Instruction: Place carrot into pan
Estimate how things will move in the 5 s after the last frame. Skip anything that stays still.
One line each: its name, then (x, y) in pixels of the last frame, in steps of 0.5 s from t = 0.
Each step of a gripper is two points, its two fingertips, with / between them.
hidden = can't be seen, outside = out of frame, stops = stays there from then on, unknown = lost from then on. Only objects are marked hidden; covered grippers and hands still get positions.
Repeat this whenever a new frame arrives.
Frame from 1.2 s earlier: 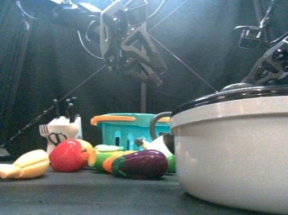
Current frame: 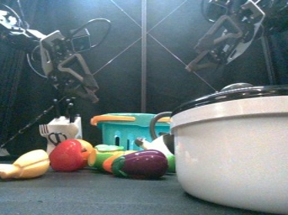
orange toy carrot: (126, 162) (126, 162) (126, 162) (126, 162) (126, 162) (126, 162) (126, 162) (124, 162) (125, 150) (136, 110) (184, 93)
left gripper: (97, 90)/(96, 101) (89, 100)/(87, 108) (81, 110)/(78, 114) (72, 112)/(71, 115) (65, 112)/(68, 111) (61, 113)/(64, 110) (59, 114)/(62, 111) (59, 115)/(63, 112) (59, 116)/(62, 112) (58, 116)/(62, 113) (62, 102)/(66, 98)
right gripper: (196, 49)/(188, 69) (172, 68)/(166, 87) (147, 86)/(145, 105) (131, 110)/(131, 122) (126, 140)/(128, 145) (129, 156)/(134, 153) (128, 162)/(132, 158) (126, 163)/(130, 160) (127, 151)/(130, 148) (138, 108)/(140, 106) (188, 89)/(186, 88)

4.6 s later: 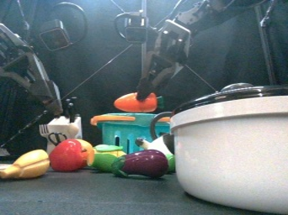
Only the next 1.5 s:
orange toy carrot: (138, 103) (194, 90) hidden hidden
left gripper: (58, 116)/(62, 113) (63, 99)/(67, 95) (59, 84)/(63, 81) (53, 81)/(57, 77)
right gripper: (140, 101)/(142, 99) (197, 87)/(195, 85) (242, 104)/(237, 102) (263, 131)/(256, 128)

